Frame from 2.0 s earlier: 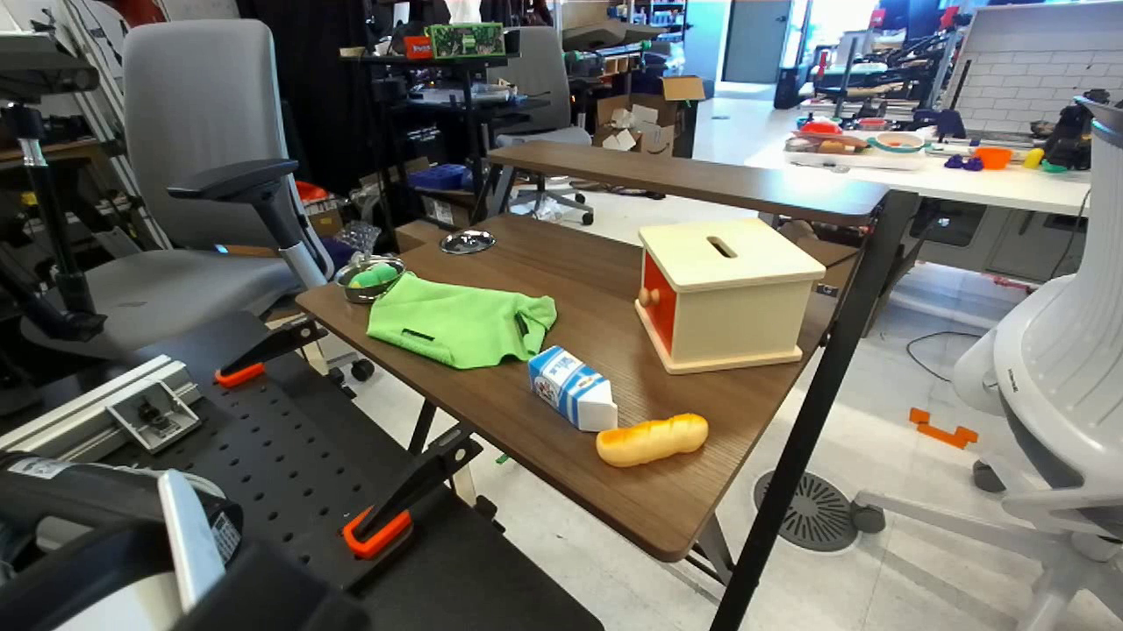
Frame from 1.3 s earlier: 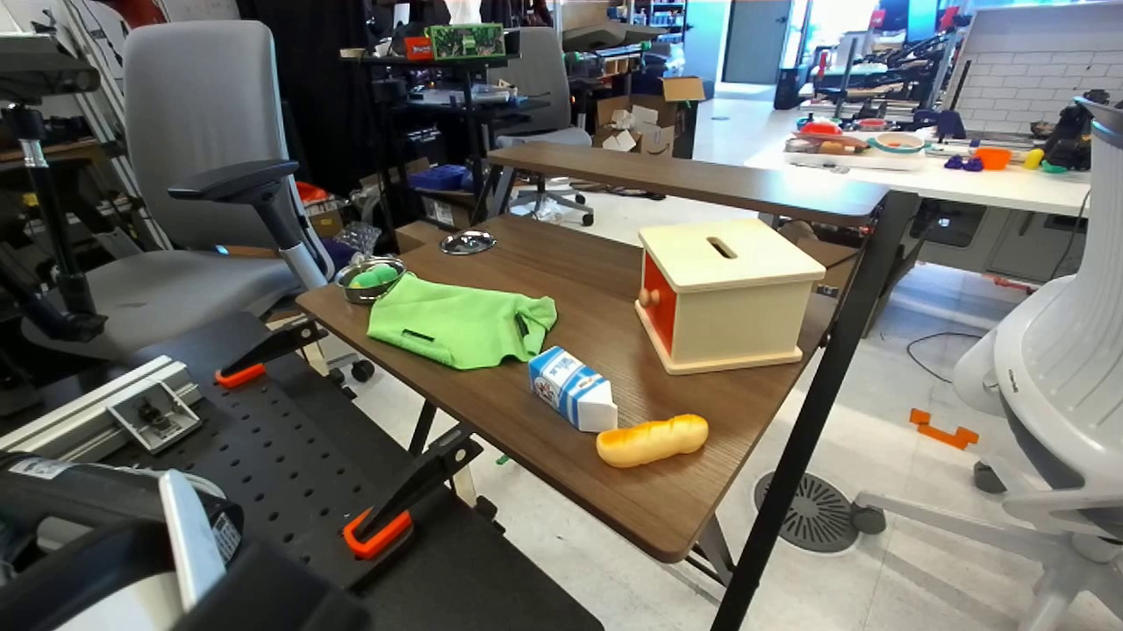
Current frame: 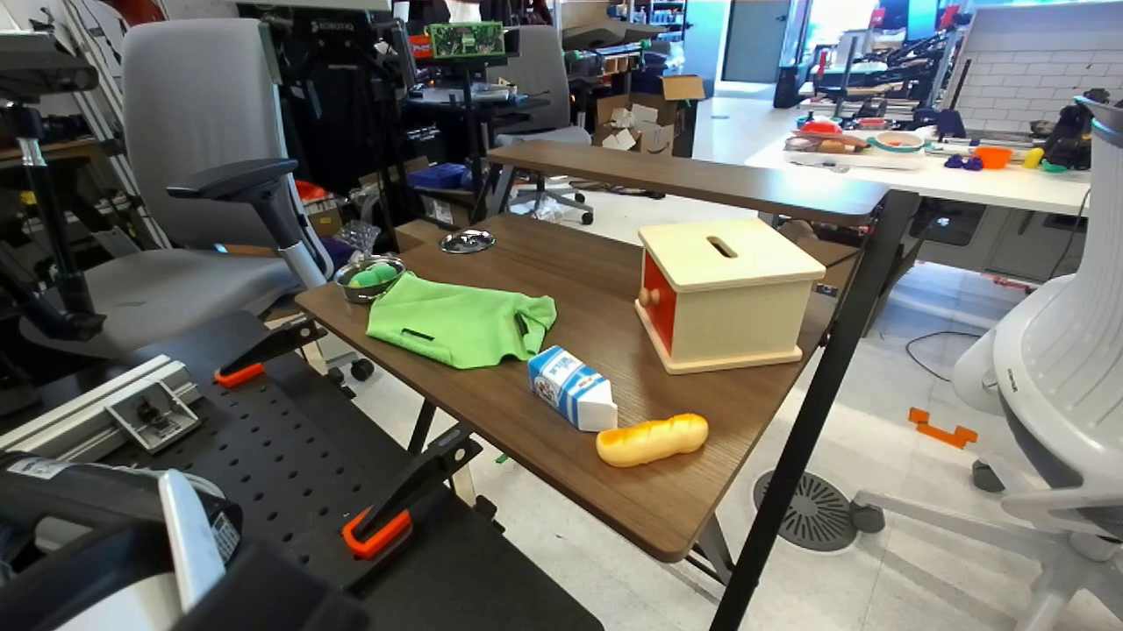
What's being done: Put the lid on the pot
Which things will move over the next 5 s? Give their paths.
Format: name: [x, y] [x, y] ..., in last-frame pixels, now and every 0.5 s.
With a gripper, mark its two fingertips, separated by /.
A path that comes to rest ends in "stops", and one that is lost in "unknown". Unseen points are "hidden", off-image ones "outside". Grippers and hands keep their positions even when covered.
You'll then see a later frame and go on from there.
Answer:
silver metal lid: [467, 242] [467, 242] [467, 242] [467, 242] [467, 242] [467, 242] [467, 242] [468, 242] [470, 240] [460, 219] [412, 215]
gripper: [395, 117]/[321, 116] [423, 181]/[358, 176] [454, 194]/[395, 194] [464, 197]/[410, 198] [471, 215]/[419, 215] [473, 221]/[423, 221] [482, 232]/[436, 232] [476, 241]/[458, 241] [476, 240]/[465, 240] [469, 219]/[458, 220] [427, 187]/[414, 188]

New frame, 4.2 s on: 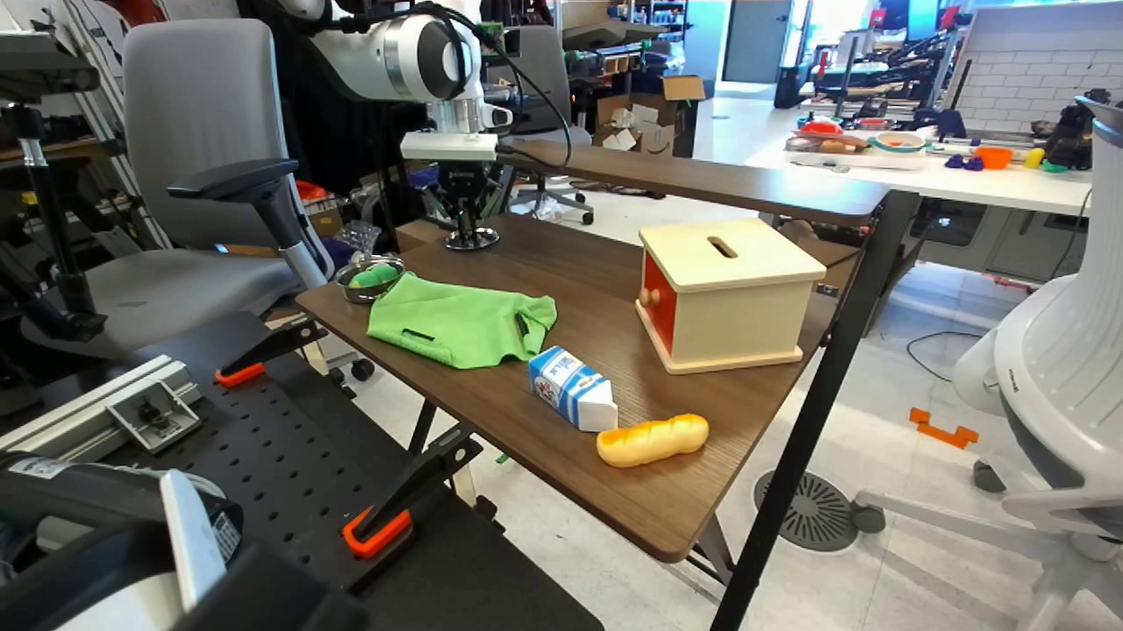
silver metal lid: [470, 238] [445, 213] [390, 217] [344, 236] [349, 249] [356, 262] [365, 268] stops
gripper: [476, 238]/[465, 238] [457, 203]/[446, 203] [403, 188]/[390, 189] [352, 237]/[337, 238] [349, 260]/[334, 261] [362, 261]/[348, 262] [371, 268]/[357, 268] stops

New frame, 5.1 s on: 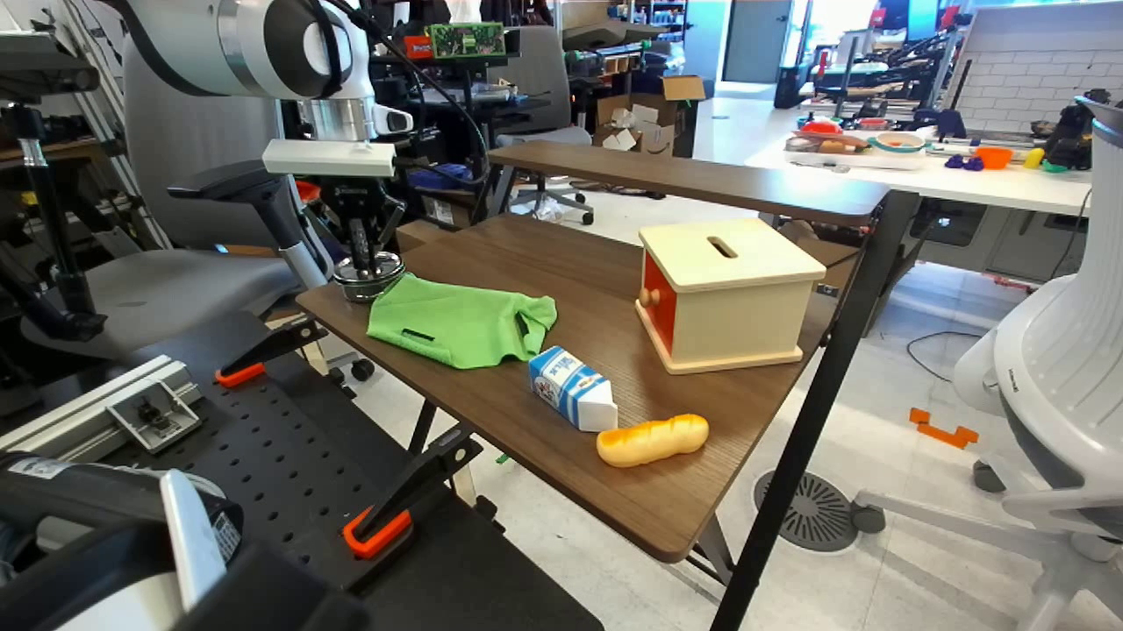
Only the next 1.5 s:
gripper: [374, 265]/[361, 266] [375, 269]/[362, 269] [389, 269]/[349, 269] [416, 224]/[354, 226]

